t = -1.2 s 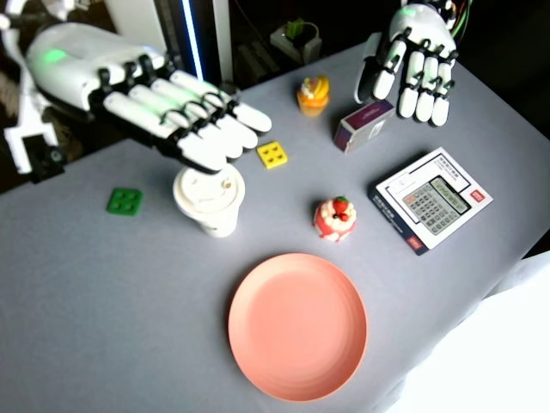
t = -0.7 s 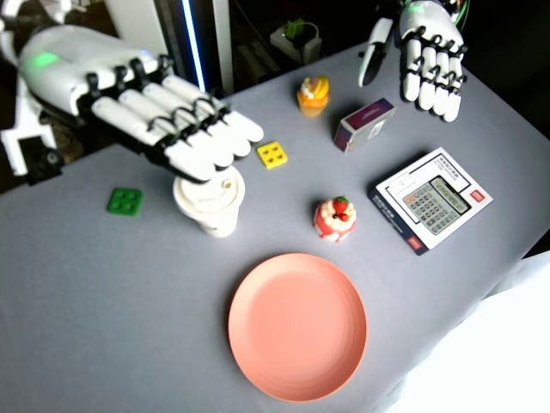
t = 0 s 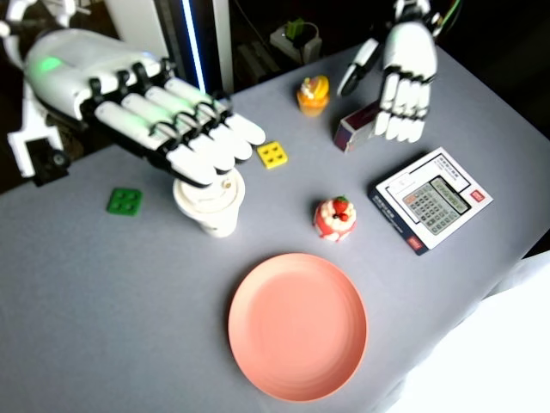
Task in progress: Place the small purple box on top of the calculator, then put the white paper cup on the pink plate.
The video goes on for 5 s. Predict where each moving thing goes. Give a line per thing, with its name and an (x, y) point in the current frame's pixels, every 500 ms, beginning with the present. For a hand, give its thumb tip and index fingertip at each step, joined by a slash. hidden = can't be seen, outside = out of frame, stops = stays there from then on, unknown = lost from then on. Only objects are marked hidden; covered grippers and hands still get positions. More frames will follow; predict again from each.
small purple box: (364, 126) (361, 124) (376, 133) (404, 149) (431, 165) (436, 171) (436, 174) stops
white paper cup: (210, 197) (210, 197) (210, 197) (210, 197) (210, 197) (210, 197) (210, 197) (210, 197) (210, 197) (230, 200) (256, 229)
left robot hand: (219, 134)/(263, 139) (220, 135)/(264, 140) (221, 135)/(265, 140) (223, 135)/(267, 139) (225, 135)/(269, 139) (220, 141)/(267, 146) (213, 149)/(265, 156) (206, 157)/(263, 165) (222, 171)/(267, 199) (228, 172)/(271, 190) (249, 200)/(302, 235)
right robot hand: (340, 94)/(379, 133) (348, 107)/(370, 145) (365, 123)/(387, 155) (388, 143)/(423, 165) (411, 162)/(459, 174) (415, 148)/(475, 155) (414, 125)/(486, 128) (413, 102)/(497, 102) (416, 103)/(492, 105) (418, 101)/(493, 104) (416, 103)/(489, 106)

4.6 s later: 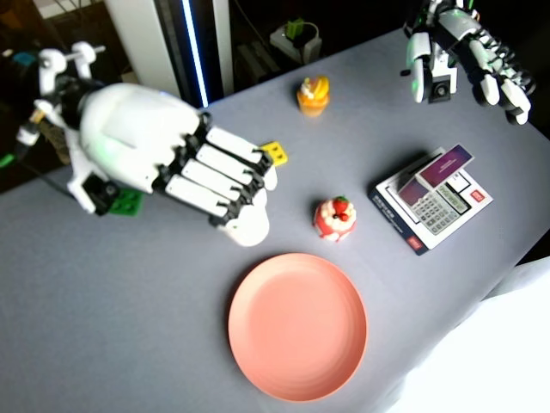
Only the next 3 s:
white paper cup: (235, 200) (261, 237) (288, 273) (308, 285) (309, 285) (304, 286) (303, 286)
left robot hand: (229, 172)/(272, 187) (254, 207)/(310, 247) (280, 242)/(347, 308) (296, 247)/(369, 322) (292, 232)/(368, 305) (275, 205)/(347, 236) (229, 142)/(293, 106)
right robot hand: (418, 101)/(493, 103) (415, 104)/(488, 107) (412, 107)/(483, 110) (407, 108)/(481, 112) (403, 108)/(481, 112) (405, 104)/(484, 104) (407, 84)/(488, 76)

